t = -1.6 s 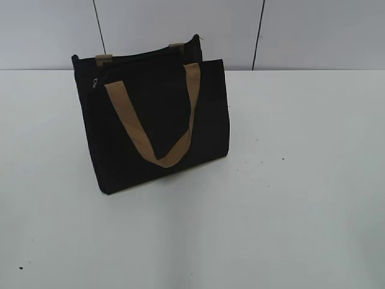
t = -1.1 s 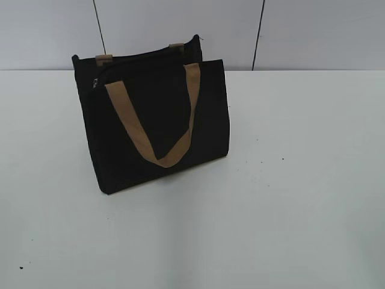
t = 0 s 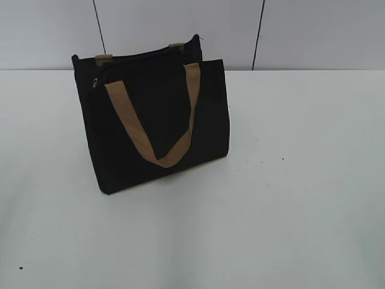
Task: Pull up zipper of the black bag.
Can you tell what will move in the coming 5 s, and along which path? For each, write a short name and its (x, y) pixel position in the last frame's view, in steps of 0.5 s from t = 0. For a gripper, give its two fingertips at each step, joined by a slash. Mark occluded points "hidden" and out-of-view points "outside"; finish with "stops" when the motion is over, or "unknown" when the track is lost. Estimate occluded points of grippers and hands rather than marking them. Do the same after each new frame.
robot's left gripper: outside outside/(10, 120) (66, 142)/(81, 157) (84, 123)/(97, 136) (94, 114)/(103, 124) (96, 119)/(97, 119) (73, 112)/(73, 112) (73, 109)/(73, 109) (72, 113)/(72, 113) (69, 107)/(69, 107) (66, 99)/(66, 100)
robot's right gripper: outside outside outside outside outside outside outside (283, 28)/(298, 9) (118, 19)/outside (52, 67)/(55, 39) (55, 90)/(56, 63)

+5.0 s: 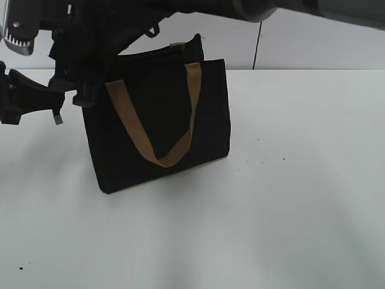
robot's left gripper: (66, 100)/(66, 100) (66, 99)/(66, 99) (66, 99)/(66, 99) (66, 99)/(66, 99) (67, 93)/(68, 93) (70, 91)/(70, 91) (54, 111)/(55, 112) (52, 110)/(52, 111) (53, 110)/(53, 110) (47, 103)/(56, 112) (10, 90)/(35, 100)
robot's right gripper: (54, 89)/(55, 62) (54, 82)/(55, 58) (58, 91)/(58, 71) (54, 81)/(54, 80) (63, 62)/(64, 62) (80, 56)/(81, 56) (87, 37)/(87, 37) (120, 28)/(120, 28) (182, 28)/(182, 28) (185, 9)/outside (236, 28)/(258, 11)

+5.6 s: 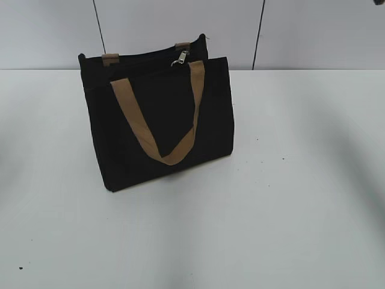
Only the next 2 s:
robot's right gripper: (382, 4)/outside outside outside outside outside

